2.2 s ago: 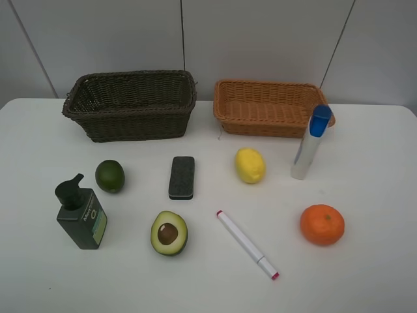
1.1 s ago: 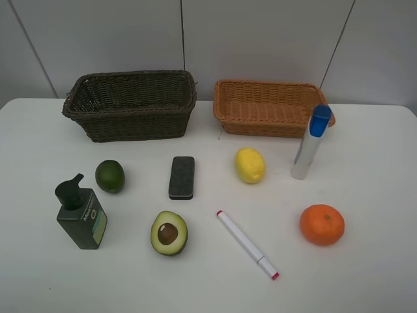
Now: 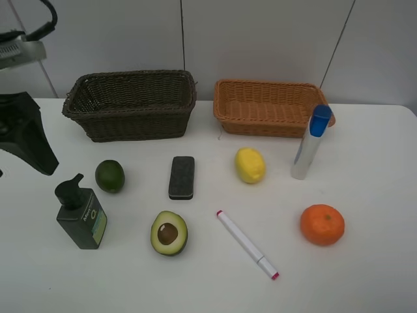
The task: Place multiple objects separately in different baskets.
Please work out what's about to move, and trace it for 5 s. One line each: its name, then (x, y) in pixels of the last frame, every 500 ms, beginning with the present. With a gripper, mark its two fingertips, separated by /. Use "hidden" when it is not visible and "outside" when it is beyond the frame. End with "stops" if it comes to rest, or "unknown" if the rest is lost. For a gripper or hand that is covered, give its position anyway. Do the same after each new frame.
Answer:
dark green pump bottle: (80, 214) (80, 214) (80, 214) (80, 214) (78, 218) (83, 114) (87, 74) (109, 97) stops
left gripper: (0, 175)/(52, 173) (18, 204)/(76, 209) (32, 209)/(89, 216) (60, 217)/(107, 224) (67, 217)/(89, 224) (69, 112)/(94, 117) (66, 71)/(93, 70) (72, 78)/(110, 72) (56, 82)/(101, 71) (20, 168)/(74, 157) (52, 178)/(99, 170)

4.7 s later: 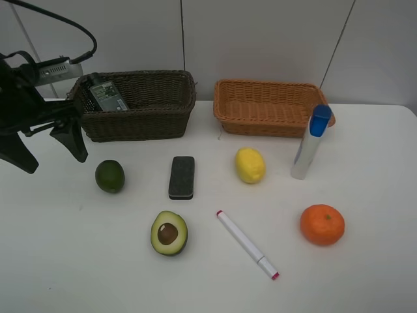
dark green lime: (110, 176) (110, 176) (109, 176) (104, 166) (174, 96) (237, 94) (252, 106) (257, 109) stops
left gripper: (33, 172)/(83, 161) (64, 182)/(108, 175) (89, 189)/(126, 186) (91, 178)/(122, 175) (163, 106)/(193, 104) (225, 93)/(253, 93) (221, 96)/(254, 96) (198, 91)/(241, 90) (155, 136)/(203, 140) (154, 173)/(197, 179) (162, 186)/(193, 190)

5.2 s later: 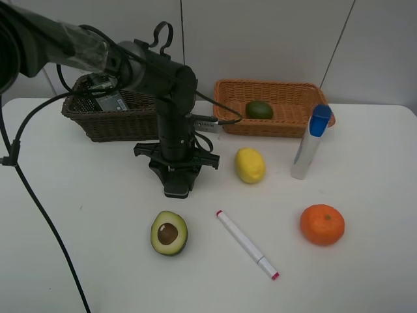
black board eraser: (178, 177) (190, 141) (143, 66) (150, 108) (150, 108) hidden hidden hidden hidden hidden (150, 108)
avocado half: (169, 233) (169, 233) (169, 233) (169, 233) (169, 233) (169, 233) (169, 233) (169, 234) (170, 236) (171, 234) (179, 196)
left gripper: (166, 186)/(191, 190) (176, 146)/(205, 151) (132, 70)/(158, 69) (120, 82)/(158, 81) (127, 107)/(170, 104) (133, 148)/(178, 150) (139, 194)/(186, 203) (145, 226)/(191, 240) (149, 233)/(190, 246) (152, 235)/(190, 249) (161, 195)/(199, 211)

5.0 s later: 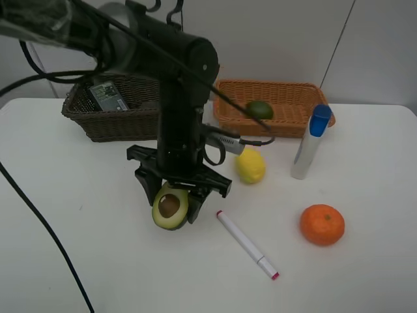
avocado half: (170, 206) (274, 82) (263, 88) (251, 95) (239, 102) stops
left gripper: (152, 205)/(191, 222) (261, 79)/(289, 84) (226, 77)/(258, 83) (191, 74)/(227, 83) (156, 72)/(196, 82) (16, 82)/(72, 80) outside outside outside outside outside

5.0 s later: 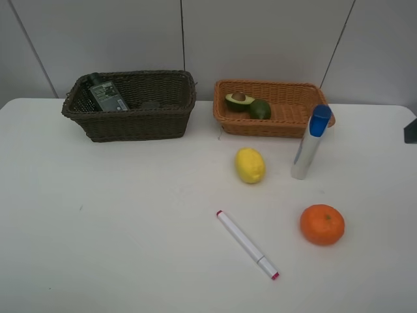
white bottle with blue cap: (310, 142) (310, 142) (310, 142) (312, 139) (297, 105) (216, 34) (159, 64) (158, 102) (154, 104) stops
right gripper: (406, 140)/(416, 147) (319, 96)/(373, 101) (296, 131)/(342, 134) (303, 138)/(332, 137) (291, 101)/(317, 98) (211, 28)/(237, 27) (150, 43)/(182, 47) (145, 49)/(197, 50) (174, 71)/(221, 61) (221, 153)/(262, 132) (231, 170)/(269, 152)

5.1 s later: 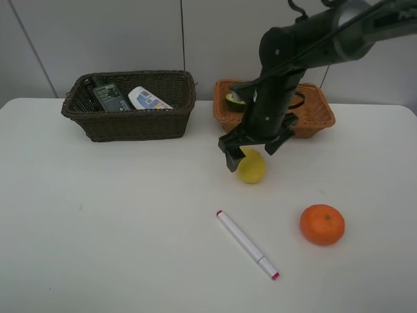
dark green lime: hidden hidden hidden (260, 110) (255, 110) (249, 110) (250, 110) hidden hidden (250, 110) (250, 110)
yellow lemon: (250, 165) (251, 164) (274, 133) (298, 101) (289, 105) (273, 111) (273, 111) hidden hidden hidden hidden
right gripper: (232, 171)/(270, 154) (230, 182)/(267, 164) (256, 145)/(289, 133) (282, 108)/(312, 102) (284, 107)/(318, 105) (283, 124)/(325, 122) (260, 171)/(306, 160) (214, 236)/(259, 213) (210, 255)/(251, 228) (218, 251)/(249, 228) (231, 245)/(242, 237)

